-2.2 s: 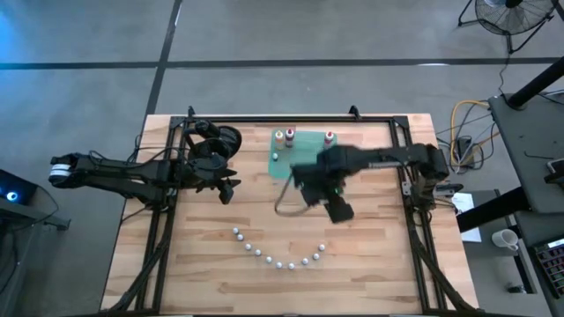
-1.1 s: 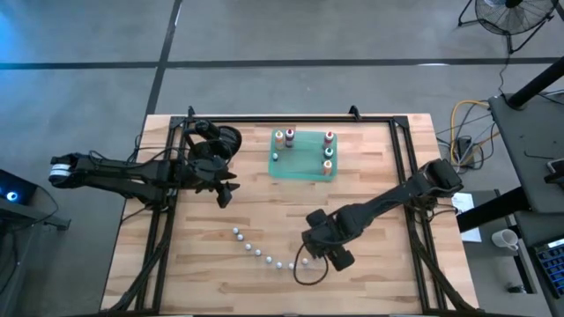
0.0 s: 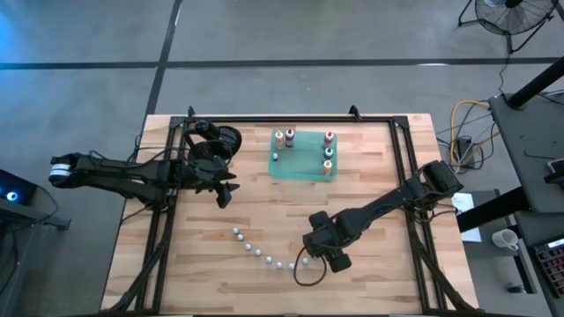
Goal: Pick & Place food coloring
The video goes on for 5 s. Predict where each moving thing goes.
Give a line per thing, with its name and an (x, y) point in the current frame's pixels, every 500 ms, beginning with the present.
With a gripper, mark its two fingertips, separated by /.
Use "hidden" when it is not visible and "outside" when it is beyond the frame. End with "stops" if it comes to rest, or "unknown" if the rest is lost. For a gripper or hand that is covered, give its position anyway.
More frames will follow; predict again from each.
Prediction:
robot's right gripper: (324, 253)/(319, 242) (324, 251)/(320, 243) (323, 251)/(321, 245) (323, 250)/(321, 245) (319, 246)/(319, 242) (297, 195)/(298, 192) (296, 170)/(297, 167) (297, 159)/(299, 157) (301, 149)/(303, 148) (304, 151)/(306, 149) (303, 142)/(305, 141)

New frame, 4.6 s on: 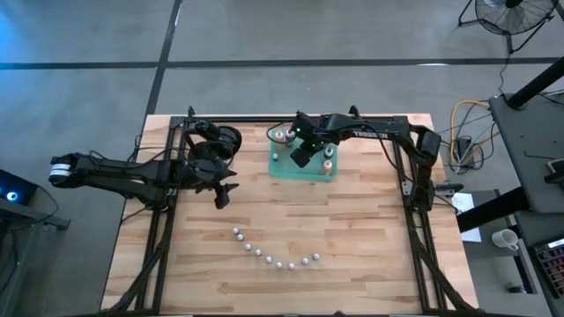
robot's left gripper: (237, 175)/(239, 184) (237, 174)/(240, 183) (237, 173)/(239, 182) (236, 173)/(239, 182) (236, 173)/(239, 182) (236, 173)/(239, 182) (236, 173)/(239, 182) (236, 173)/(239, 182) (236, 174)/(240, 183) (238, 180)/(242, 187) (237, 194)/(239, 201)
robot's right gripper: (305, 150)/(307, 148) (301, 141)/(303, 140) (310, 140)/(312, 138) (314, 147)/(316, 145) (315, 147)/(317, 145) (309, 144)/(311, 141) (304, 135)/(307, 130) (309, 173)/(307, 167) (330, 220)/(326, 214) (323, 225)/(322, 221) (330, 257)/(329, 253)

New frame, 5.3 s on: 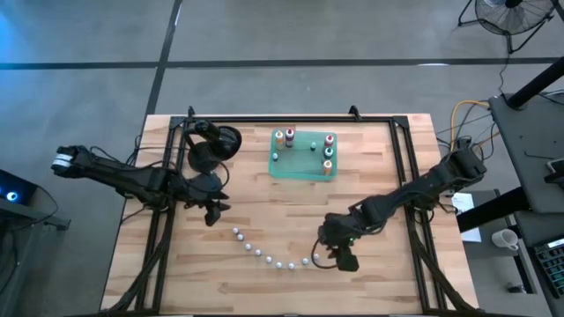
robot's right gripper: (329, 259)/(328, 252) (326, 263)/(320, 250) (322, 261)/(317, 247) (318, 264)/(313, 250) (315, 262)/(311, 251) (318, 259)/(315, 250) (316, 260)/(314, 252) (317, 260)/(315, 254) (317, 259)/(315, 255) (316, 257)/(315, 254) (303, 211)/(304, 209)

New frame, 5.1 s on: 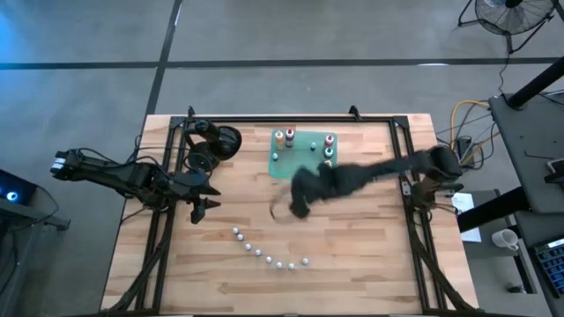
robot's right gripper: (301, 193)/(302, 192) (290, 155)/(291, 154) (283, 155)/(285, 154) (281, 158)/(283, 156) (280, 158)/(286, 153) (277, 174)/(280, 165) (301, 232)/(299, 222) (311, 270)/(307, 258) stops

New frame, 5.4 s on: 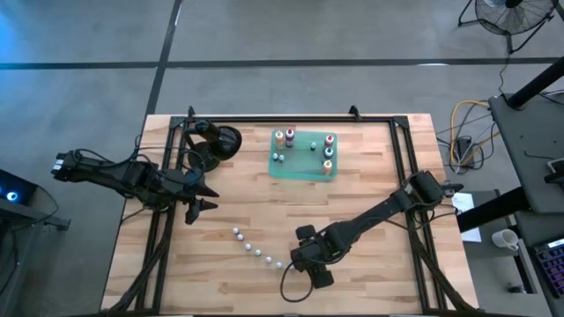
robot's right gripper: (306, 268)/(303, 258) (306, 266)/(304, 259) (305, 266)/(303, 260) (300, 250)/(299, 246) (293, 167)/(295, 165) (291, 161)/(294, 159) (284, 163)/(286, 161) (281, 165)/(284, 162) (278, 163)/(283, 158) (269, 186)/(272, 177) (293, 247)/(292, 237)

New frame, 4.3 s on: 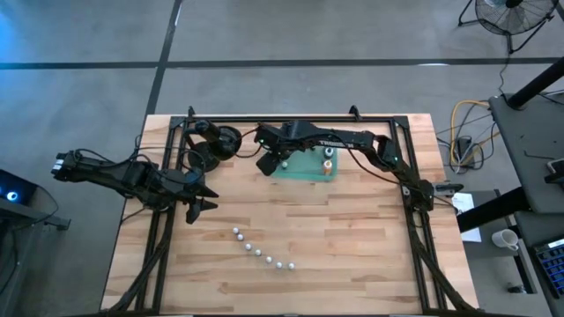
robot's right gripper: (271, 161)/(277, 155) (287, 229)/(285, 218) (292, 267)/(290, 256) (291, 276)/(288, 263) (291, 274)/(289, 261) (292, 272)/(290, 262) (291, 270)/(290, 264) (289, 267)/(289, 264) (279, 209)/(280, 205) (287, 151)/(289, 150) (291, 163)/(293, 161)

